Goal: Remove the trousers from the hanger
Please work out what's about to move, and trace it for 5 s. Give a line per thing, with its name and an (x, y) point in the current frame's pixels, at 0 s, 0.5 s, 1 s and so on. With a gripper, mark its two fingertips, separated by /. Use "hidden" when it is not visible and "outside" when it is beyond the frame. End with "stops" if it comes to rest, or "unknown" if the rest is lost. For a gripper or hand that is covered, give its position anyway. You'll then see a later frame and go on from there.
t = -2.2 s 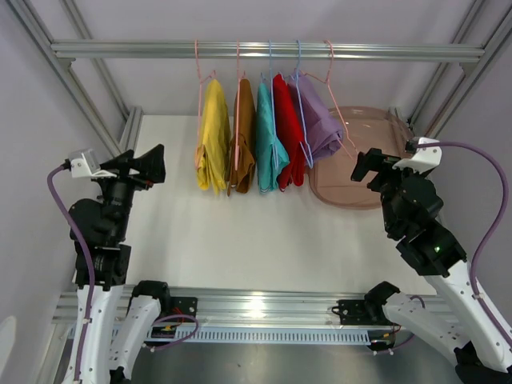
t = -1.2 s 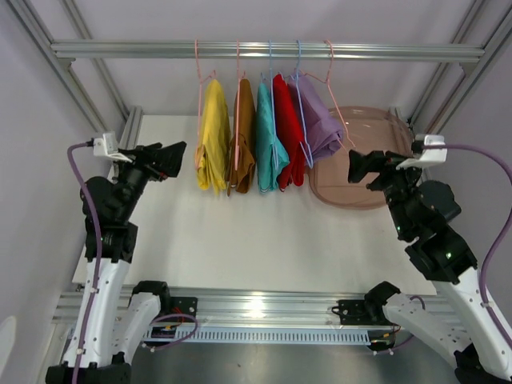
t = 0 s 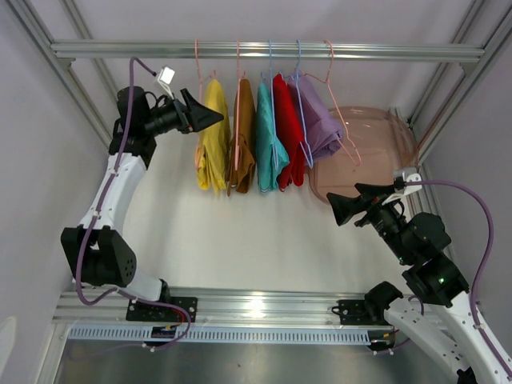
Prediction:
yellow trousers: (213, 140) (214, 138) (215, 136) (216, 134) (214, 134) (213, 129) (211, 119) (198, 131) (174, 170) (162, 191) (162, 190)
pink wire hanger: (203, 110) (204, 109) (204, 109) (205, 108) (204, 105) (202, 100) (198, 92) (184, 113) (166, 156) (157, 174) (154, 176)
robot's left gripper: (211, 118)/(223, 116) (222, 109)/(229, 106) (224, 106)/(226, 104) (224, 105)/(224, 105) (223, 100)/(223, 100) (222, 99)/(222, 99) (218, 83)/(218, 83) (204, 108)/(204, 108) (177, 153)/(177, 153) (170, 168)/(170, 168) (168, 167)/(168, 167)
robot's right gripper: (328, 192)/(355, 183) (327, 193)/(354, 184) (327, 194)/(353, 185) (327, 194)/(353, 185) (327, 194)/(353, 185) (325, 195)/(351, 186) (325, 194)/(351, 185) (322, 194)/(348, 185) (280, 185)/(306, 170) (221, 230)/(241, 203) (206, 248)/(222, 221)

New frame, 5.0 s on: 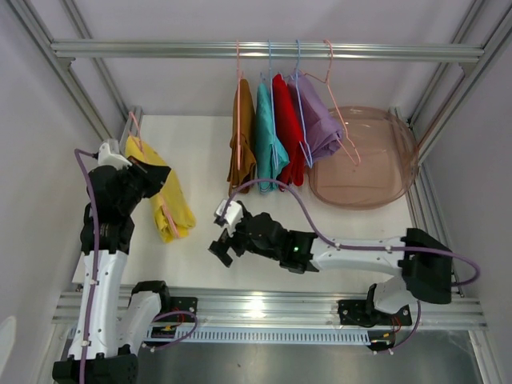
yellow trousers: (162, 190) (163, 190) (163, 190) (164, 190) (167, 189) (168, 189) (171, 188) (173, 186) (174, 185) (186, 191) (196, 203)
pink wire hanger: (154, 176) (154, 176) (154, 176) (155, 176) (157, 175) (160, 174) (166, 174) (168, 174) (169, 174) (171, 173) (175, 170)
robot's left gripper: (168, 167)/(168, 167) (171, 167)/(171, 167) (170, 166)/(170, 166) (172, 166)/(172, 166) (174, 166)/(174, 166) (177, 166)/(177, 166) (184, 168)/(184, 168) (185, 168)/(185, 168) stops
robot's right gripper: (209, 248)/(225, 222) (184, 227)/(200, 205) (177, 217)/(189, 199) (175, 215)/(186, 196) (173, 210)/(184, 193) (172, 213)/(181, 193) (171, 206)/(182, 187) (175, 197)/(183, 185) (179, 191)/(179, 191) (184, 198)/(184, 198) (194, 203)/(194, 203)

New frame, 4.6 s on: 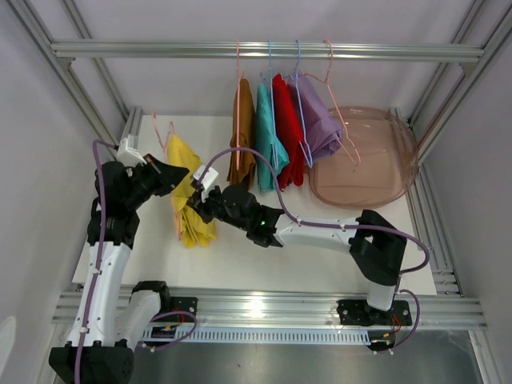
yellow trousers: (189, 193) (198, 205) (201, 213) (244, 210) (299, 203) (342, 200) (378, 199) (400, 203) (401, 208) (408, 222) (390, 222)
pink wire hanger: (171, 173) (176, 170) (181, 163) (182, 160) (183, 158) (183, 158) (183, 158) (182, 158) (182, 158) (186, 160) (187, 160)
robot's right gripper: (186, 200)/(186, 200) (194, 203)/(194, 203) (194, 188)/(194, 188) (237, 173)/(237, 173) (318, 140)/(318, 140) (342, 160)/(342, 160) (419, 149)/(419, 149) (454, 161)/(454, 161) (449, 171)/(449, 171) (452, 186)/(452, 186) (421, 187)/(421, 187)

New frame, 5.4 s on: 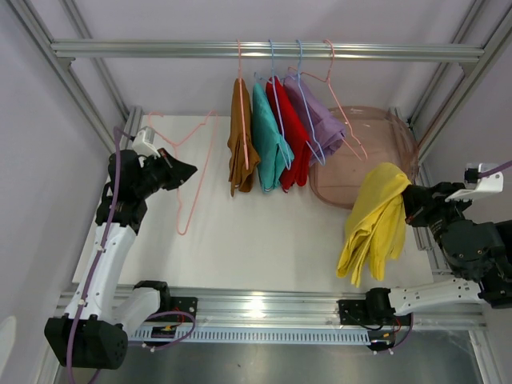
yellow trousers: (376, 222) (389, 212) (408, 191) (398, 184) (373, 170) (368, 180) (361, 188) (346, 186) (334, 187) (328, 190) (323, 191)
robot's right gripper: (404, 182)/(404, 182) (426, 165)/(426, 165) (464, 145)/(464, 145) (456, 131)/(456, 131) (419, 138)/(419, 138) (402, 154)/(402, 154) (391, 139)/(391, 139) (383, 143)/(383, 143) (358, 147)/(358, 147) (343, 150)/(343, 150) (330, 152)/(330, 152)

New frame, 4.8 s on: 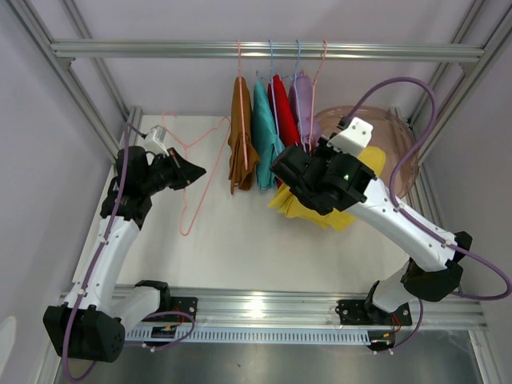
yellow trousers: (327, 190) (313, 193) (284, 201) (283, 221) (282, 233) (283, 229) (281, 225) (264, 214) (292, 202) (339, 202) (360, 205)
robot's right gripper: (336, 148)/(336, 148) (307, 161)/(307, 161) (307, 164)/(307, 164) (304, 189)/(304, 189) (289, 216)/(289, 216) (289, 207)/(289, 207) (292, 179)/(292, 179) (263, 157)/(263, 157) (317, 164)/(317, 164) (381, 163)/(381, 163) (417, 172)/(417, 172)

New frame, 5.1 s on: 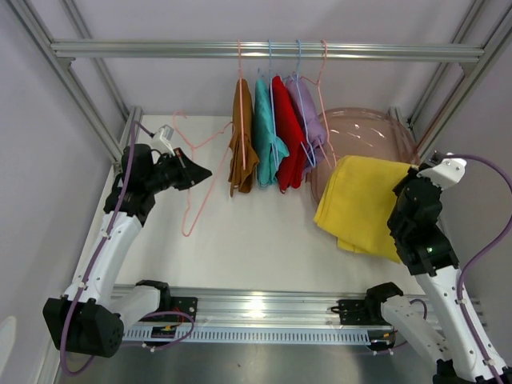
yellow trousers: (363, 206) (368, 183) (361, 161) (357, 158) (357, 162) (357, 162) (358, 162) (361, 160) (364, 159) (366, 159) (368, 159)
pink wire hanger: (202, 164) (202, 164) (202, 164) (202, 164) (203, 164) (203, 165) (203, 165) (204, 165) (204, 165) (204, 163) (191, 152)
robot's left gripper: (211, 173)/(211, 173) (212, 173)/(212, 173) (212, 173)/(212, 173) (212, 173)/(212, 173) (213, 174)/(213, 174) (213, 174)/(213, 174) (213, 174)/(213, 174) (213, 174)/(213, 174) (215, 174)/(215, 174) (214, 175)/(214, 175) (202, 164)/(202, 164)
robot's right gripper: (419, 171)/(419, 171) (411, 127)/(411, 127) (372, 120)/(372, 120) (372, 105)/(398, 118) (398, 95)/(421, 109) (351, 136)/(354, 137) (353, 143)/(355, 144) (372, 138)/(375, 139) (379, 161)/(382, 162) (375, 144)/(382, 147) (339, 170)/(349, 173)

